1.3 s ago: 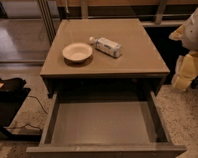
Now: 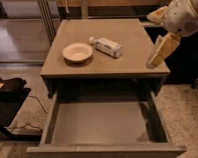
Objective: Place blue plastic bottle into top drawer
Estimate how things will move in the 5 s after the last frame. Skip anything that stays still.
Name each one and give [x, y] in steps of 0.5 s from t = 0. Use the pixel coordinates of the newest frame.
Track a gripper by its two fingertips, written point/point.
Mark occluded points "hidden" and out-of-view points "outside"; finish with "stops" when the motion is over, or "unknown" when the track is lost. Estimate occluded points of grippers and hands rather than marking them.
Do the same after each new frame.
robot gripper with yellow fingers: [149, 66]/[148, 17] [140, 61]/[142, 15] [130, 56]/[135, 16] [120, 53]/[127, 18] [113, 52]/[121, 23] [108, 53]/[117, 29] [103, 55]/[113, 35] [101, 58]/[111, 38] [101, 57]/[110, 40] [101, 55]/[110, 42] [106, 54]/[113, 42]

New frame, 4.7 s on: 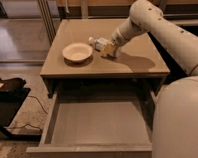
clear plastic bottle with blue label: [106, 47] [111, 48] [116, 48] [128, 53] [137, 60] [134, 78] [124, 99] [122, 101] [113, 106] [112, 109] [111, 109]
robot gripper with yellow fingers: [102, 54]/[109, 43] [108, 54]/[115, 42] [114, 54]/[121, 42] [126, 60]/[133, 45] [136, 68]/[143, 52] [133, 87]/[138, 70] [125, 108]/[127, 91] [122, 109]/[125, 93] [114, 114]/[117, 99] [111, 116]/[115, 102] [110, 115]/[114, 103]

